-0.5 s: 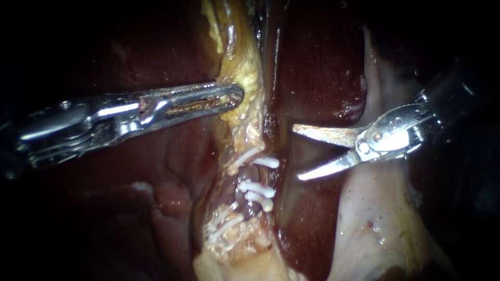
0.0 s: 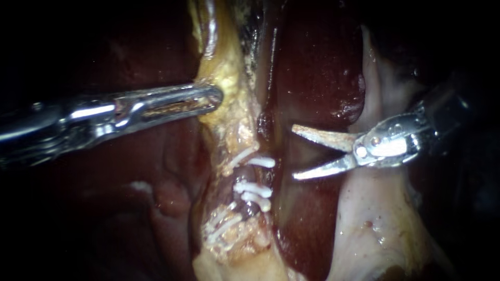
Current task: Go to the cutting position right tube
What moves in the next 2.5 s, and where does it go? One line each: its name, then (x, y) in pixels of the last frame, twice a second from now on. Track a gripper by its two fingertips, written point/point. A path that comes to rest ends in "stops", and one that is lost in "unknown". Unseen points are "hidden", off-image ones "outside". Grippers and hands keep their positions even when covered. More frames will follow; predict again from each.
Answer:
yellowish gallbladder with clipped tubes: (230, 105) (207, 98) (197, 98) stops
left gripper: (223, 97)/(216, 91) (165, 95)/(158, 85) (152, 94)/(142, 80) stops
right gripper: (292, 127)/(294, 176) (259, 170)/(262, 208) (243, 179)/(240, 214) (239, 171)/(237, 200) (225, 175)/(216, 199) (213, 180)/(207, 209)

